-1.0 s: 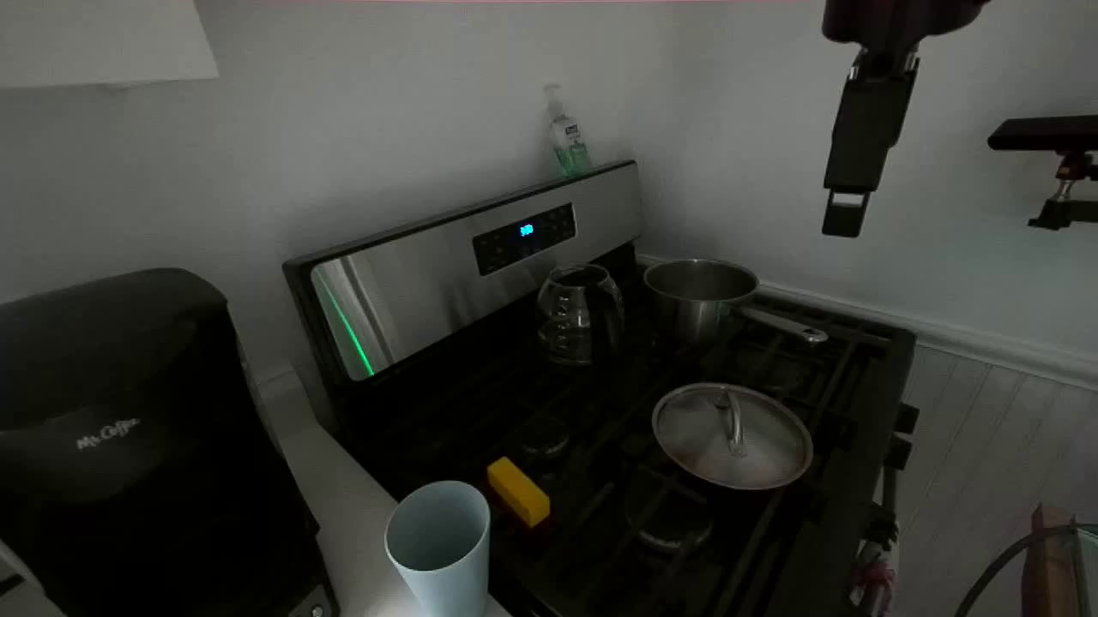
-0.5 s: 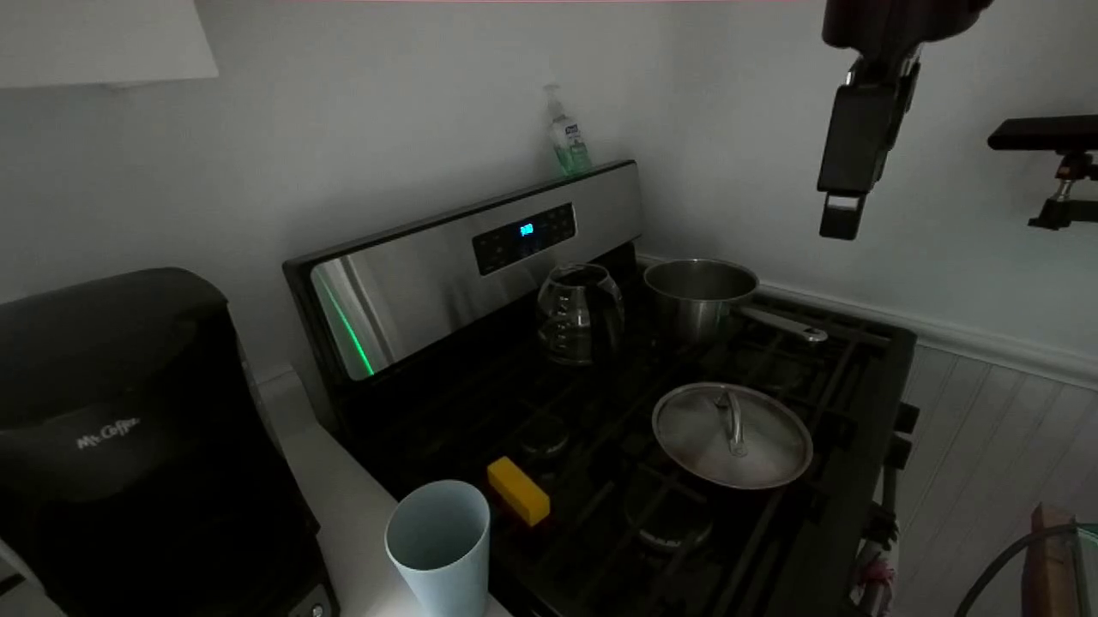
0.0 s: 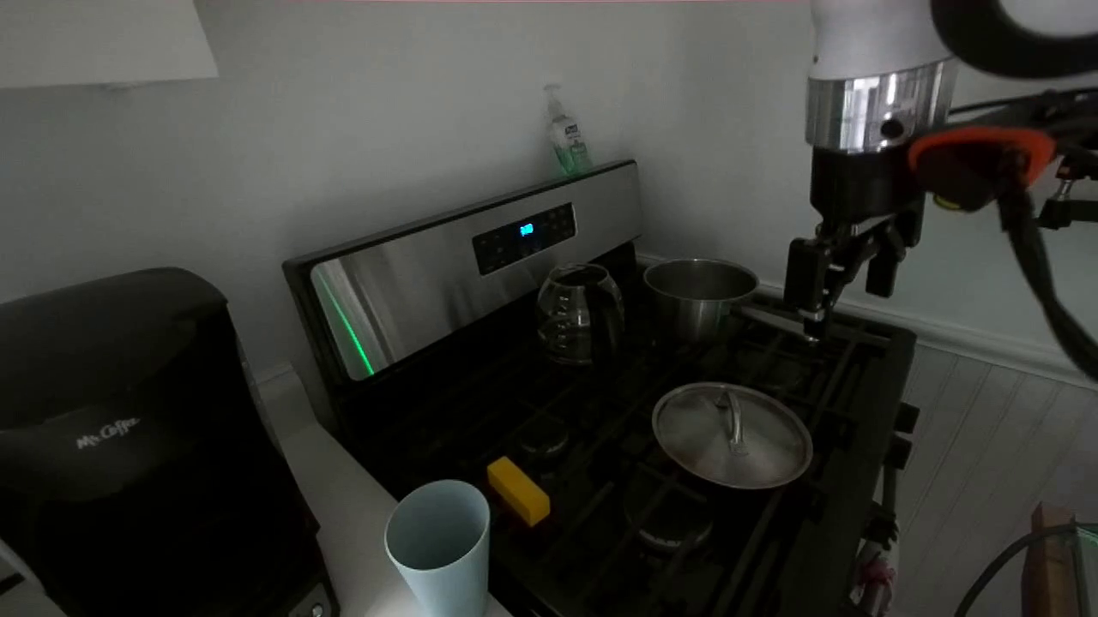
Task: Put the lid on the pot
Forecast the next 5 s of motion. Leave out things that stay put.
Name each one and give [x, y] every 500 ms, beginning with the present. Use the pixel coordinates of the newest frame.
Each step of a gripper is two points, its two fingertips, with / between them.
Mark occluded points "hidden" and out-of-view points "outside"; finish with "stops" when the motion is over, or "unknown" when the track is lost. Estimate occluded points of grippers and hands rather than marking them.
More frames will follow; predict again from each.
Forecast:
steel pot lid: [733, 435] [733, 435] [733, 435] [729, 438] [732, 434] [733, 398] [729, 323] [733, 286] [738, 270] [717, 273] [698, 279]
gripper: [875, 293]/[818, 332] [863, 310]/[801, 343] [786, 377]/[722, 389] [740, 411]/[686, 416] [737, 418]/[715, 419] [742, 383]/[730, 385] [739, 281]/[727, 283] [741, 268]/[729, 268] [754, 240]/[744, 240] [715, 263]/[706, 261] [714, 261]/[687, 258]

